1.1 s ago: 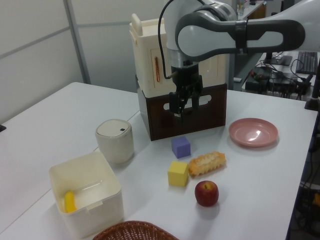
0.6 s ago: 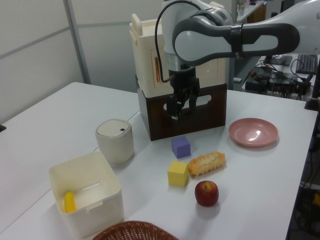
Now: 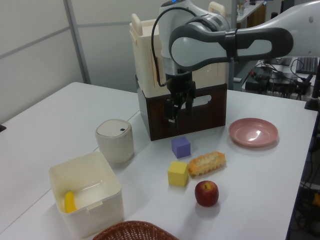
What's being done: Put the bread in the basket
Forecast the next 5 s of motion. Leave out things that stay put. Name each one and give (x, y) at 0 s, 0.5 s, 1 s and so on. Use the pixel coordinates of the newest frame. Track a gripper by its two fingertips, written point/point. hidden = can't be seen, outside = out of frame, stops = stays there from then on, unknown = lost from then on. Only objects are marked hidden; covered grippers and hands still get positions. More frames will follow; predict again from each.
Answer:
golden bread pastry: (207, 164) (207, 164) (207, 164) (207, 164) (207, 164) (206, 163) (198, 158) (175, 162) (148, 202) (142, 235) (131, 238)
gripper: (189, 114)/(175, 127) (192, 110)/(181, 124) (199, 115)/(190, 129) (212, 121)/(210, 135) (217, 141)/(223, 155) (214, 157)/(220, 170) (215, 151)/(217, 158) (186, 157)/(187, 166) (162, 198)/(161, 213) (160, 224)/outside (160, 177)/(153, 202)

